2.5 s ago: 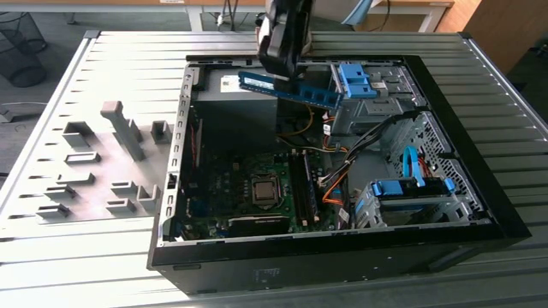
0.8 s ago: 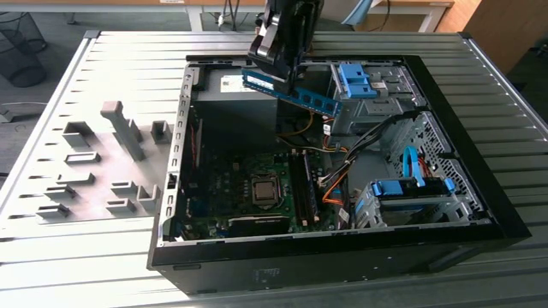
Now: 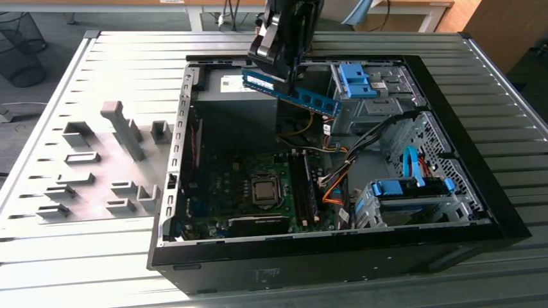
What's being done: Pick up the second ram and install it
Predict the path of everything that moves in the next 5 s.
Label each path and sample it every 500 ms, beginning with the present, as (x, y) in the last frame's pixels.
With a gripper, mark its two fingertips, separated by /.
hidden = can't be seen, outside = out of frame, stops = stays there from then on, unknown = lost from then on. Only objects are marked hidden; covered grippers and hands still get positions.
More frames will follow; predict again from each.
blue RAM stick: (291, 93) (291, 94) (291, 96) (291, 98) (291, 99) (290, 100) (290, 102) (289, 103) (289, 104) stops

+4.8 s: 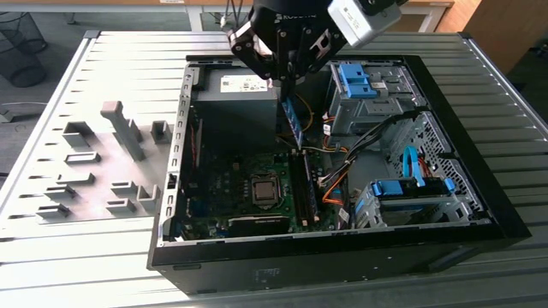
blue RAM stick: (288, 107) (288, 108) (288, 108) (287, 108) (287, 109) (287, 110) (288, 110) (290, 111) (292, 112) (293, 114) (296, 118)
gripper: (285, 105)/(282, 105) (285, 105)/(282, 105) (285, 105)/(282, 105) (285, 105)/(282, 105) (285, 105)/(282, 106) (285, 106)/(282, 106) (285, 106)/(282, 106) (285, 106)/(282, 106) (286, 107)/(283, 107) (291, 110)/(288, 110) (295, 114)/(292, 114)

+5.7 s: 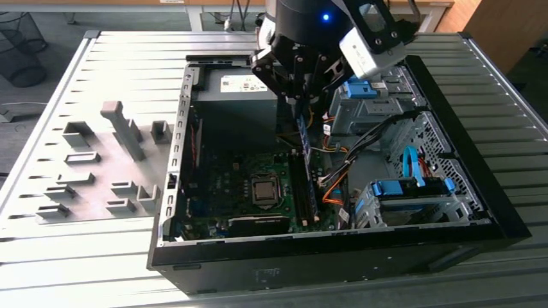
blue RAM stick: (301, 125) (301, 131) (301, 136) (301, 138) (301, 140) (301, 142) (301, 145) (301, 147) stops
gripper: (299, 120)/(297, 120) (299, 124)/(297, 124) (299, 128)/(296, 129) (298, 132)/(296, 133) (298, 134)/(295, 134) (298, 134)/(295, 134) (298, 134)/(295, 135) (297, 138)/(295, 138) (297, 142)/(295, 142) stops

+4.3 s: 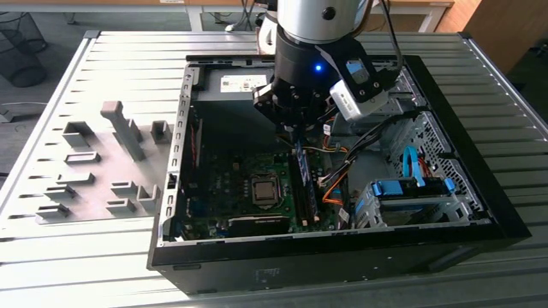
blue RAM stick: (301, 151) (301, 151) (301, 152) (301, 155) (302, 159) (302, 162) (303, 165) (303, 169) (303, 173) stops
gripper: (297, 143)/(294, 143) (297, 143)/(294, 143) (297, 143)/(294, 143) (297, 145)/(295, 145) (298, 148)/(295, 148) (299, 153)/(297, 153) (300, 158)/(298, 158) (300, 162)/(297, 162) stops

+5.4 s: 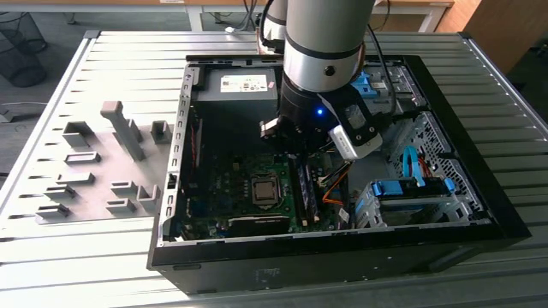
blue RAM stick: (304, 175) (305, 178) (306, 181) (305, 182) (305, 183) stops
gripper: (300, 166)/(298, 166) (300, 171)/(298, 172) (302, 174)/(299, 174) (301, 177)/(299, 177) stops

